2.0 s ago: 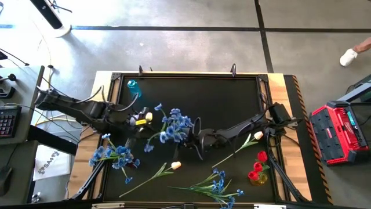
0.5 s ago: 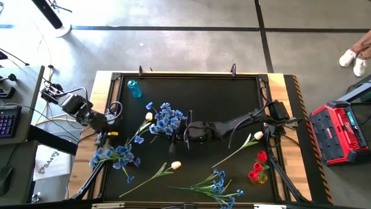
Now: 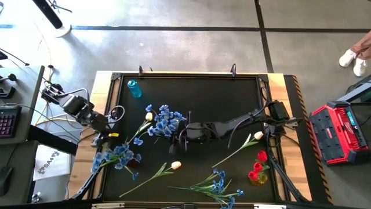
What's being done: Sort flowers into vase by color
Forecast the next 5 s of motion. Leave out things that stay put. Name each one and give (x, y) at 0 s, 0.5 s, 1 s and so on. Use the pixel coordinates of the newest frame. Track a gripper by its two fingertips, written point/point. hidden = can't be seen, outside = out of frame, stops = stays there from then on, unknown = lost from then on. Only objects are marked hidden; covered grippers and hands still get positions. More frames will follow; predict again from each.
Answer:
blue flower bunch: (160, 125) (160, 125) (159, 125) (159, 126) (159, 126) (159, 127) (159, 127) (153, 127) (141, 133) (135, 136) (133, 137)
left gripper: (97, 152)/(101, 153) (102, 143)/(105, 144) (107, 137)/(110, 136) (113, 137)/(117, 135) (111, 138)/(119, 136) (109, 143)/(120, 142) (112, 146)/(123, 145) (115, 148)/(125, 147) stops
right gripper: (157, 135)/(157, 132) (157, 135)/(157, 132) (157, 135)/(157, 132) (157, 135)/(157, 132) (157, 135)/(157, 133) (157, 136)/(157, 134) (156, 134)/(156, 132) (151, 134)/(151, 132) (142, 138)/(142, 135) (137, 140)/(136, 138) (135, 141)/(135, 138)

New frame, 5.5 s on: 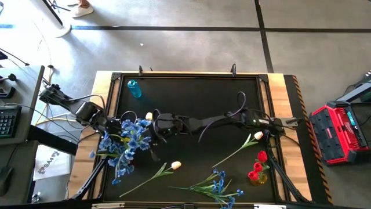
blue flower bunch: (131, 138) (131, 139) (130, 140) (130, 141) (129, 141) (129, 144) (129, 145) (128, 147) stops
right gripper: (133, 141)/(133, 139) (133, 142)/(132, 140) (132, 144)/(131, 141) (132, 145)/(131, 142) (132, 145)/(131, 143) (132, 145)/(131, 142) (132, 145)/(131, 143) (132, 146)/(131, 144) stops

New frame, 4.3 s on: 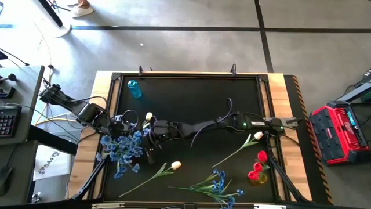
left gripper: (118, 151)/(125, 150) (118, 151)/(125, 150) (118, 151)/(125, 150) (117, 149)/(125, 148) (116, 148)/(125, 147) (117, 148)/(126, 147) (117, 148)/(126, 147) (114, 146)/(123, 145) (111, 142)/(120, 142) stops
right gripper: (131, 148)/(130, 146) (132, 149)/(131, 146) (132, 149)/(131, 147) (132, 149)/(131, 146) (131, 148)/(130, 146) (131, 150)/(130, 146) (132, 152)/(128, 143) (133, 149)/(128, 139) (140, 146)/(134, 134) (165, 138)/(159, 127) (188, 168)/(181, 158)

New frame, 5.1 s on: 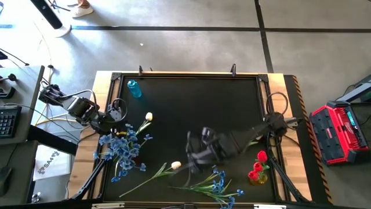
blue flower bunch with long leaves: (212, 188) (212, 188) (212, 188) (213, 188) (207, 181) (198, 157) (188, 129) (169, 120) (169, 115) (164, 106) (137, 62)
white tulip: (155, 176) (155, 176) (155, 176) (155, 176) (154, 174) (152, 168) (149, 162) stops
left gripper: (111, 142)/(120, 142) (111, 142)/(120, 142) (111, 142)/(120, 142) (111, 142)/(120, 142) (111, 142)/(120, 142) (110, 139)/(118, 139) (108, 136)/(117, 136) (113, 128)/(123, 124) (122, 125)/(132, 118) (126, 113)/(132, 101) (123, 90)/(124, 87)
right gripper: (192, 174)/(185, 164) (199, 192)/(197, 180) (201, 192)/(199, 182) (200, 190)/(199, 186) (191, 178)/(190, 176) (182, 152)/(182, 150) (173, 124)/(175, 121) (158, 114)/(159, 111) (155, 108)/(156, 105) (152, 98)/(152, 95) (154, 81)/(152, 72)

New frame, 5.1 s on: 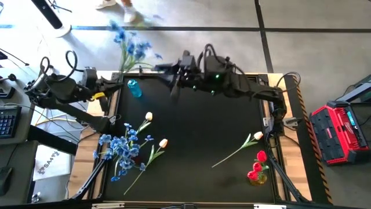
blue flower bunch with long leaves: (131, 53) (146, 57) (140, 54) (145, 54) (147, 62) (144, 74) (141, 86) (139, 99) (138, 113) (135, 121) (129, 121)
left gripper: (123, 86)/(123, 84) (136, 95)/(135, 93) (141, 99)/(140, 96) (142, 101)/(138, 95) (137, 105)/(133, 95) (127, 114)/(124, 104) (116, 124)/(115, 114) (113, 132)/(114, 121) (121, 136)/(124, 127) (124, 140)/(129, 132) (122, 141)/(129, 134)
right gripper: (154, 77)/(152, 67) (137, 93)/(136, 83) (135, 89)/(135, 85) (137, 86)/(137, 84) (139, 89)/(140, 86) (139, 99)/(139, 97) (139, 110)/(139, 107) (138, 120)/(138, 118) (137, 131)/(137, 129) (136, 137)/(135, 135) (133, 137)/(132, 134)

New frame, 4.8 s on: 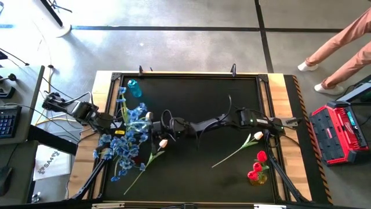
blue flower bunch: (127, 145) (126, 146) (124, 149) (122, 152) (119, 156) (117, 159) stops
blue flower bunch: (119, 157) (119, 157) (119, 160) (118, 162) (116, 165) stops
blue flower bunch with long leaves: (133, 120) (122, 123) (120, 126) (122, 126) (125, 126) (129, 126) (129, 128) (129, 131) (130, 133) (131, 133) (131, 136)
left gripper: (122, 141)/(129, 134) (122, 141)/(129, 134) (122, 141)/(129, 134) (122, 141)/(129, 134) (122, 141)/(129, 134) (122, 141)/(129, 134) (121, 144)/(128, 137) (120, 146)/(127, 140) (118, 149)/(126, 143) stops
right gripper: (135, 136)/(134, 134) (130, 137)/(129, 135) (130, 138)/(129, 136) (130, 140)/(129, 137) (130, 141)/(129, 138) (130, 142)/(129, 139) (130, 143)/(129, 140) (130, 144)/(130, 141) (130, 145)/(130, 142) (130, 145)/(129, 143) (131, 148)/(129, 143)

